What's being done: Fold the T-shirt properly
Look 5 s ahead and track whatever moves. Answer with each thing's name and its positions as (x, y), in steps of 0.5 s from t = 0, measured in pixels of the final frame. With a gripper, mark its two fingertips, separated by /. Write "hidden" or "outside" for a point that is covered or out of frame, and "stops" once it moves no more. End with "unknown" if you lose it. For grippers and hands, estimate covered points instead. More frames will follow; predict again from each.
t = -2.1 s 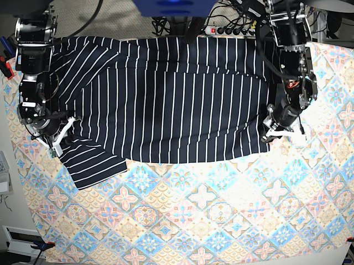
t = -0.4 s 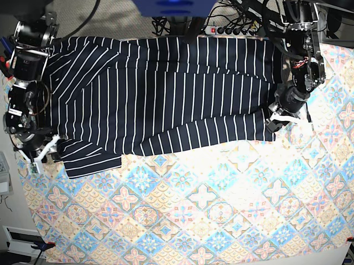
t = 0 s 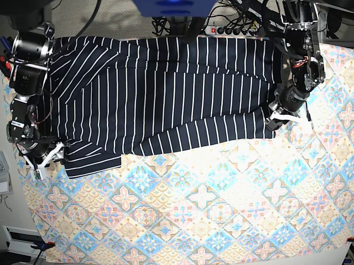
navy white-striped T-shirt: (155, 97) (155, 97) (155, 97) (155, 95) (155, 91) (154, 83) (154, 79) stops
robot's left gripper: (268, 125)/(268, 126) (268, 125)/(268, 126) (268, 125)/(268, 126) (269, 124)/(269, 125) (270, 119)/(269, 120) (273, 109)/(273, 109) (273, 100)/(272, 101) (273, 84)/(273, 84) stops
robot's right gripper: (66, 155)/(50, 157) (71, 146)/(56, 148) (66, 149)/(66, 149) (47, 145)/(47, 145) (39, 126)/(38, 126) (36, 108)/(36, 108) (35, 102)/(34, 102) (35, 98)/(35, 98) (32, 97)/(26, 99) (47, 123)/(37, 127) (56, 125)/(46, 128)

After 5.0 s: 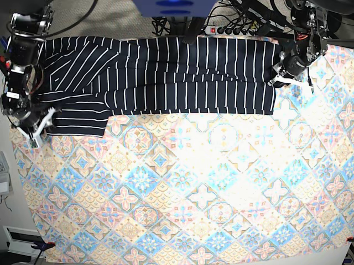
robot's left gripper: (272, 83)/(272, 83) (272, 85)/(272, 85) (272, 85)/(272, 85) (272, 85)/(272, 86) (272, 86)/(272, 86) (273, 89)/(272, 89) (273, 90)/(273, 90) (272, 85)/(266, 88) (282, 81)/(276, 86) (282, 77)/(271, 85) (270, 80)/(257, 86)
robot's right gripper: (55, 122)/(45, 125) (62, 122)/(52, 124) (63, 123)/(62, 123) (45, 117)/(45, 118) (41, 88)/(41, 88) (38, 79)/(36, 81) (37, 96)/(34, 97) (82, 87)/(79, 89) (97, 76)/(94, 78) (100, 78)/(97, 80) (99, 79)/(97, 81)

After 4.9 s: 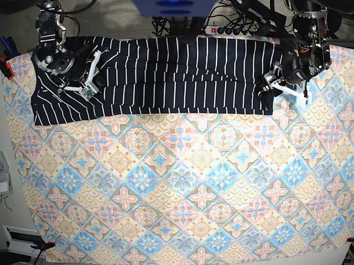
navy white-striped T-shirt: (155, 77) (154, 77) (154, 79) (155, 81) (156, 84) (153, 84) stops
robot's left gripper: (272, 80)/(259, 86) (256, 79)/(251, 81) (282, 89)/(281, 90) (292, 105)/(291, 106) (242, 103)/(241, 104) (211, 99)/(209, 100) (201, 98)/(199, 99) (203, 96)/(194, 98) (258, 99)/(248, 101) (269, 90)/(260, 94) (260, 87)/(246, 92)
robot's right gripper: (100, 79)/(97, 81) (99, 79)/(97, 81) (100, 79)/(97, 81) (115, 92)/(112, 95) (97, 97)/(94, 99) stops

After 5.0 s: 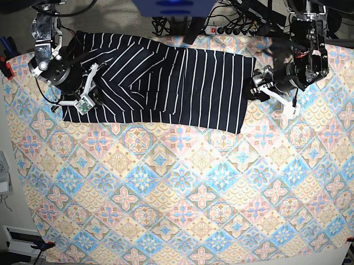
navy white-striped T-shirt: (153, 84) (153, 84) (154, 84) (155, 84) (157, 84) (157, 84) (157, 84) (156, 84) (153, 84) (173, 89) (173, 89)
robot's left gripper: (260, 87)/(246, 92) (251, 92)/(237, 96) (243, 87)/(230, 92) (234, 90)/(229, 91) (267, 97)/(263, 99) (262, 93)/(255, 95) (257, 85)/(240, 89) (248, 91)/(230, 94) (226, 88)/(222, 89) (251, 98)/(249, 98) (250, 97)/(249, 97)
robot's right gripper: (97, 97)/(94, 100) (97, 98)/(94, 100) (97, 98)/(94, 100) (97, 98)/(94, 100) (79, 91)/(74, 94) (75, 95)/(65, 100) (76, 95)/(65, 101) (75, 95)/(65, 101) (75, 95)/(65, 101) (74, 86)/(63, 92) (86, 79)/(71, 85)

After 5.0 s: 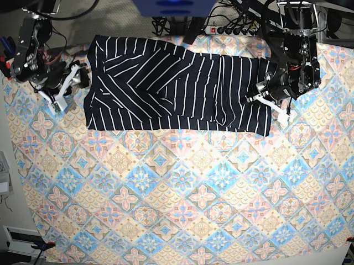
navy white-striped T-shirt: (173, 89) (173, 88) (173, 88) (173, 88) (173, 89) (161, 94) (153, 102) (162, 104) (169, 103) (175, 102) (184, 101)
robot's left gripper: (250, 97)/(249, 97) (250, 94)/(248, 95) (249, 94)/(248, 94) (249, 94)/(248, 94) (249, 94)/(248, 94) (227, 93)/(225, 93) (210, 103)/(208, 103) (211, 102)/(209, 102) (211, 102)/(210, 102) (218, 95)/(210, 96) (238, 91)/(224, 95)
robot's right gripper: (86, 79)/(71, 85) (97, 81)/(84, 87) (104, 79)/(91, 83) (115, 76)/(103, 81) (115, 80)/(113, 80) (90, 93)/(89, 93) (75, 113)/(74, 113) (121, 113)/(120, 114) (167, 109)/(167, 110) (168, 111)/(168, 112) (183, 109)/(183, 110)

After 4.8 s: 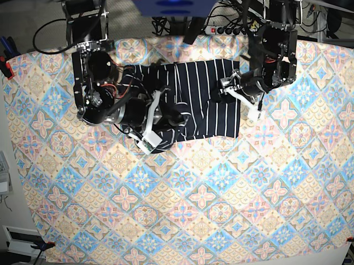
navy white-striped T-shirt: (180, 102) (190, 100) (192, 99) (193, 100) (193, 100) (194, 99) stops
robot's left gripper: (228, 91)/(214, 94) (252, 90)/(237, 95) (253, 89)/(239, 94) (253, 90)/(239, 95) (253, 90)/(238, 95) (252, 91)/(238, 95) (259, 91)/(246, 97) (259, 88)/(245, 93) (259, 85)/(244, 89) (242, 72)/(225, 70) (228, 67)/(220, 65)
robot's right gripper: (177, 112)/(177, 113) (200, 105)/(200, 106) (217, 102)/(216, 103) (198, 104)/(194, 115) (142, 113)/(138, 118) (203, 94)/(201, 99) (193, 118)/(191, 124) (223, 118)/(221, 123) (213, 131)/(210, 135) (187, 142)/(184, 146) (181, 128)/(178, 132)

